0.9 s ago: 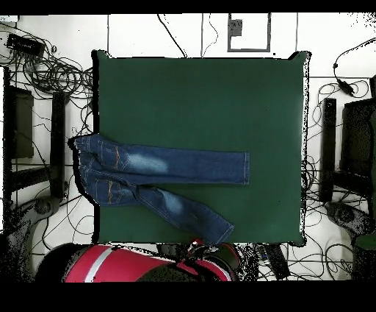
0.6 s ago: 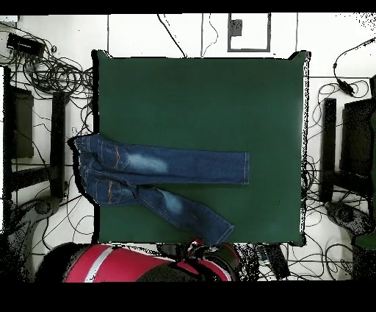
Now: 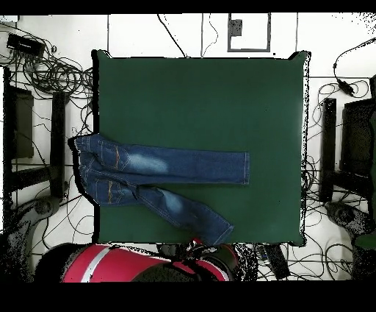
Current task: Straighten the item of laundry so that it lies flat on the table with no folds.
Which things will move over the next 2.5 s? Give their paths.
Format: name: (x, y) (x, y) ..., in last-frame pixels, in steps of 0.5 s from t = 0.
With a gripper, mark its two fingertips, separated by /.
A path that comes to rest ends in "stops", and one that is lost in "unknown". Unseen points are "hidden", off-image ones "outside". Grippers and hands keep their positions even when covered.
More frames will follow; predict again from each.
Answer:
robot gripper: (199, 235)/(204, 238) (199, 224)/(204, 227) (199, 220)/(204, 222) (211, 222)/(216, 224) (221, 220)/(229, 227) (226, 217)/(238, 228)

